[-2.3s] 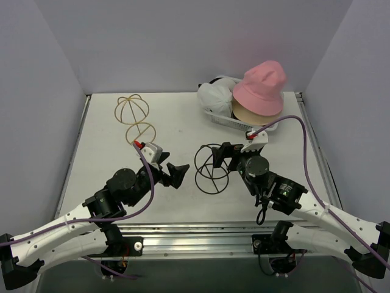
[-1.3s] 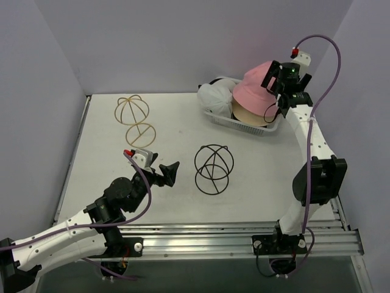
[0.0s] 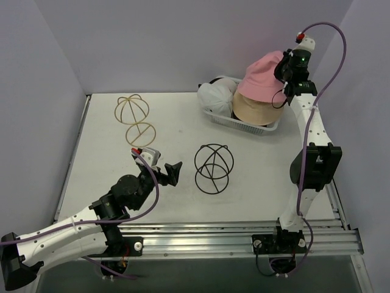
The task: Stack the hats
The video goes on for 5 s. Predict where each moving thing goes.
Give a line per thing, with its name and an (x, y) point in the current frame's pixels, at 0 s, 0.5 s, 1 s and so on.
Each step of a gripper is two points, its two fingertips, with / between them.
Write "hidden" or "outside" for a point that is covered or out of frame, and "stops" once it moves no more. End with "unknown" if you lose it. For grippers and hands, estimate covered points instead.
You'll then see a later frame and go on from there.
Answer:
pink bucket hat: (264, 78) (269, 64) (252, 62) (222, 110) (213, 148) (213, 165) (212, 167) (215, 170) stops
robot's left gripper: (161, 153)/(181, 161) (160, 153)/(180, 161) (158, 152)/(179, 160) (150, 151)/(172, 156) stops
robot's right gripper: (280, 66)/(282, 66) (283, 50)/(285, 50) (263, 43)/(266, 43) (225, 93)/(228, 92) (215, 132)/(218, 131) (220, 153)/(222, 153) (220, 159)/(223, 159) (222, 167)/(229, 165) (225, 163)/(239, 161) (221, 141)/(238, 142) (228, 134)/(247, 135)

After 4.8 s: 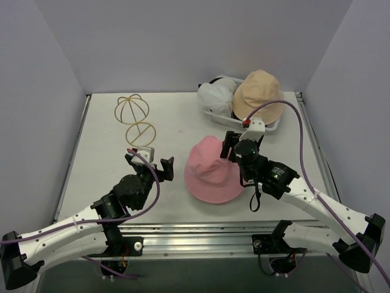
beige bucket hat: (258, 99) (258, 99) (258, 99) (258, 99) (258, 97) (256, 89) (252, 79) (219, 110) (205, 147) (213, 162) (213, 164)
robot's left gripper: (151, 152)/(173, 157) (151, 153)/(173, 157) (150, 152)/(172, 157) (152, 153)/(174, 157) (153, 153)/(175, 158) (153, 153)/(175, 158) (153, 153)/(174, 158) (146, 152)/(168, 155) (147, 150)/(167, 152) (158, 152)/(176, 153) (169, 156)/(184, 157)
robot's right gripper: (225, 142)/(242, 143) (256, 86)/(274, 92) (264, 81)/(280, 86) (257, 83)/(273, 87) (264, 79)/(267, 79) (270, 66)/(272, 67) (260, 52)/(263, 52) (233, 80)/(235, 79) (212, 119)/(214, 118) (216, 142)/(218, 141) (217, 138)/(233, 135)

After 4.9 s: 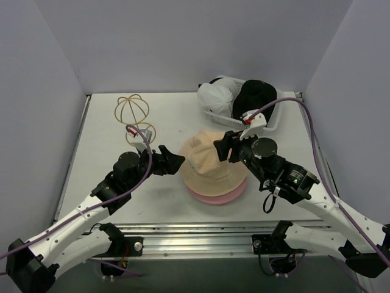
pink bucket hat: (216, 171) (216, 171) (216, 171) (216, 171) (216, 171) (216, 171) (216, 172) (216, 172) (216, 172) (225, 172) (228, 172)
beige bucket hat: (213, 164) (213, 164) (213, 164) (214, 164) (214, 164) (214, 165) (215, 167) (216, 169) (216, 170) (225, 169) (228, 169)
robot's left gripper: (168, 156)/(184, 157) (168, 154)/(182, 154) (173, 156)/(185, 157) (175, 160)/(186, 160) (180, 159)/(187, 160) (183, 161)/(184, 160) (184, 165)/(184, 165) (184, 167)/(184, 167) (185, 167)/(185, 167) (195, 168)/(195, 168) (184, 160)/(196, 160)
robot's right gripper: (215, 141)/(229, 138) (242, 112)/(261, 117) (248, 138)/(259, 144) (243, 150)/(250, 155) (243, 152)/(249, 156) (245, 156)/(246, 157) (246, 159)/(247, 160) (247, 163)/(248, 164) (245, 164)/(246, 165) (256, 164)/(257, 165) (266, 159)/(271, 163)

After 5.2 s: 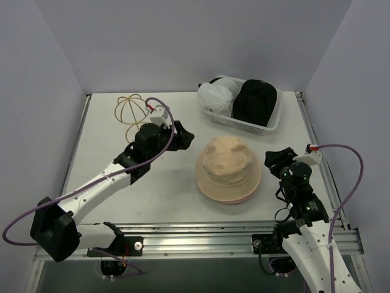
white baseball cap: (217, 98) (218, 98) (219, 98) (221, 97) (220, 93) (218, 86) (200, 85) (154, 82) (136, 85) (133, 82) (135, 76)
robot's left gripper: (179, 135)/(193, 136) (187, 96)/(202, 98) (201, 93)/(214, 96) (209, 97)/(209, 97) (210, 86)/(210, 86) (209, 69)/(209, 69) (199, 66)/(199, 66) (136, 65)/(136, 65) (116, 73)/(116, 73) (115, 78)/(115, 78) (120, 62)/(120, 62)
robot's right gripper: (267, 153)/(275, 158) (257, 154)/(266, 156) (257, 161)/(267, 162) (257, 161)/(267, 161) (257, 160)/(267, 159) (258, 160)/(267, 160) (257, 160)/(266, 160) (254, 162)/(262, 161) (255, 165)/(264, 164) stops

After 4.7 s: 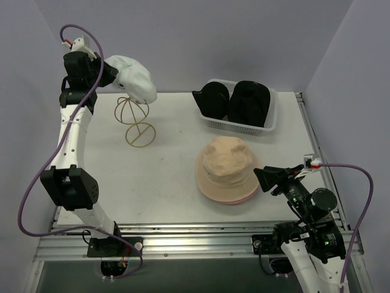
white baseball cap: (132, 79) (137, 73) (143, 72) (138, 96) (135, 98) (132, 100) (126, 97) (126, 110) (124, 121) (120, 126) (115, 124)
gold wire hat stand: (135, 120) (135, 120) (135, 120) (135, 121) (134, 121) (132, 125) (128, 130) (127, 132) (127, 132) (124, 134) (120, 131)
robot's left gripper: (116, 70)/(116, 70) (123, 56)/(123, 56) (131, 53)/(131, 53) (129, 84)/(129, 84) (121, 85)/(121, 85) (119, 89)/(119, 89) (116, 82)/(116, 82) (113, 98)/(113, 98) (117, 123)/(117, 123) (104, 120)/(104, 120) (95, 117)/(98, 114)
robot's right gripper: (255, 168)/(264, 166) (255, 168)/(265, 166) (255, 168)/(265, 166) (255, 168)/(265, 166) (255, 169)/(265, 166) (256, 170)/(266, 167) (256, 170)/(266, 167) (256, 166)/(266, 164) (254, 121)/(270, 122) (202, 123)/(221, 120) (194, 125)/(214, 121)

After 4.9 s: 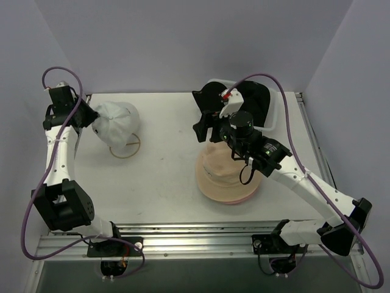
white baseball cap: (115, 124) (115, 126) (117, 126) (140, 125) (154, 122) (156, 120) (156, 120) (156, 120) (156, 120) (154, 120) (152, 122)
gold wire hat stand: (120, 131) (120, 131) (121, 131) (142, 130) (155, 130) stops
robot's left gripper: (96, 117)/(98, 115) (89, 112)/(98, 105) (99, 111)/(100, 110) (123, 108)/(125, 107) (114, 110)/(123, 103) (121, 126)/(131, 118) (136, 129)/(148, 122) (138, 131)/(147, 126) (134, 126)/(137, 124) (133, 125)/(133, 125) (129, 127)/(129, 127)

